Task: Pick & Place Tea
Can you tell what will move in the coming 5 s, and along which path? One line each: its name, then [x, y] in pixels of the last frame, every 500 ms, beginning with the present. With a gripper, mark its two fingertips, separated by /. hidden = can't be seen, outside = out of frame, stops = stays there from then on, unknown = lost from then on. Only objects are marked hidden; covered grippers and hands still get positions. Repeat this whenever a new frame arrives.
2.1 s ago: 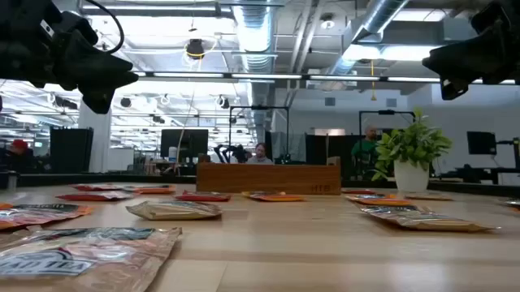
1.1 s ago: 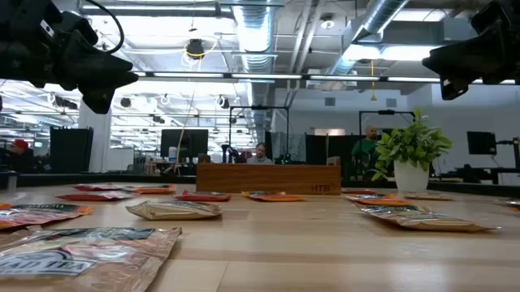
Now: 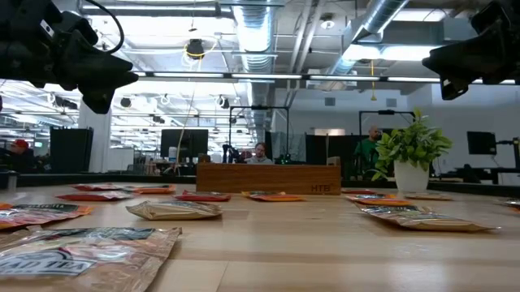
robot's right gripper: [428, 59]/[423, 64] [429, 59]/[423, 65] [428, 58]/[422, 63] outside/[423, 1] [361, 27]/[362, 31] [341, 111]/[342, 113] [355, 145]/[356, 146] [353, 169]/[352, 169] [346, 168]/[345, 167] [353, 174]/[351, 173] [351, 187]/[350, 186]

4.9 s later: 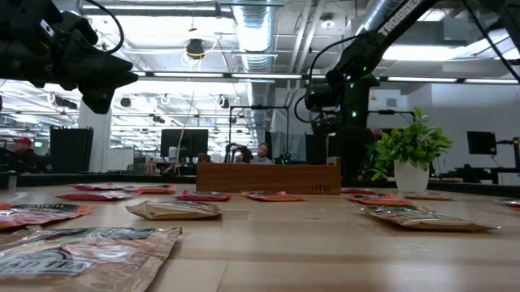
red tea packet: [358, 191] [359, 190] [359, 185] [350, 159] [334, 133] [324, 141] [310, 132] [309, 145] [310, 154] [310, 160] [310, 167]
robot's right gripper: [349, 182]/[348, 181] [358, 198]/[356, 197] [357, 188]/[357, 188] [354, 147]/[354, 147] [313, 96]/[313, 96] [319, 130]/[319, 130] [305, 116]/[305, 116] [310, 133]/[310, 133] [307, 141]/[307, 141] stops

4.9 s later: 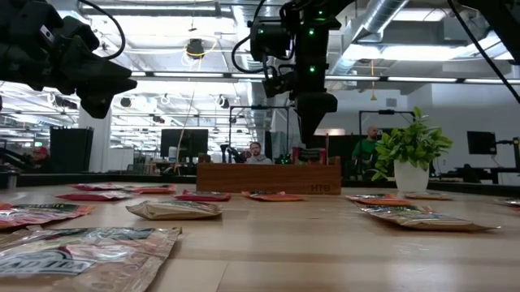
red tea packet: [310, 165] [311, 173] [311, 176] [311, 176] [311, 176] [311, 176] [311, 176] hidden hidden hidden hidden
robot's right gripper: [306, 143]/[304, 141] [305, 133]/[304, 131] [316, 125]/[312, 128] [319, 137]/[313, 140] [312, 149]/[307, 150] [315, 148]/[310, 150] [313, 157]/[309, 158] stops

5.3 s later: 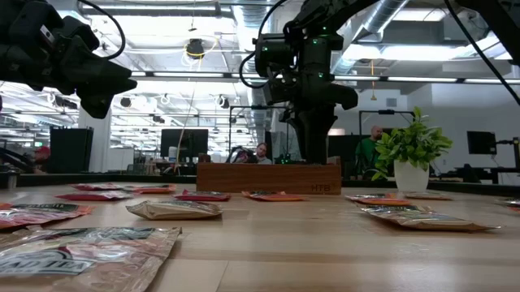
robot's right gripper: [310, 158]/[305, 159] [309, 158]/[305, 159] [308, 158]/[304, 159] [307, 158]/[304, 159] [311, 164]/[307, 165] [311, 164]/[308, 164] [316, 162]/[312, 163] [316, 168]/[313, 168] [316, 167]/[314, 168] [317, 167]/[315, 167] [320, 165]/[317, 166]

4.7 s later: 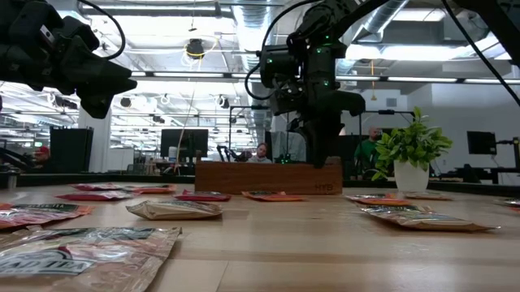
robot's right gripper: [319, 166]/[317, 167] [320, 165]/[317, 166] [320, 165]/[318, 166] [321, 164]/[319, 165] [323, 163]/[320, 164] [322, 163]/[321, 164] [321, 164]/[321, 164] [314, 140]/[314, 140] [308, 139]/[308, 139] [312, 149]/[312, 149] [314, 148]/[314, 148]

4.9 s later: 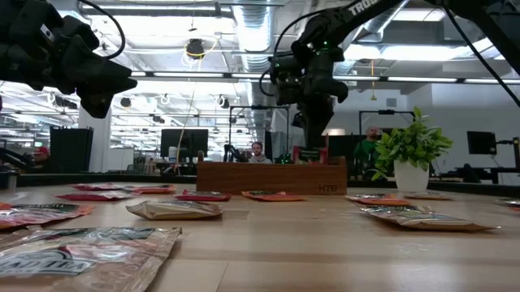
red tea packet: [310, 165] [322, 158] [318, 160] [315, 162] [313, 161] [320, 157] [321, 164] [315, 165] [313, 166] [309, 166] [306, 168]
robot's right gripper: [310, 149]/[310, 149] [323, 141]/[323, 141] [316, 141]/[316, 141] [313, 143]/[313, 143] [313, 146]/[313, 146] [320, 137]/[320, 137] [322, 149]/[322, 149] [318, 151]/[317, 153] [315, 152]/[313, 155] [307, 147]/[306, 151] [301, 150]/[301, 155]

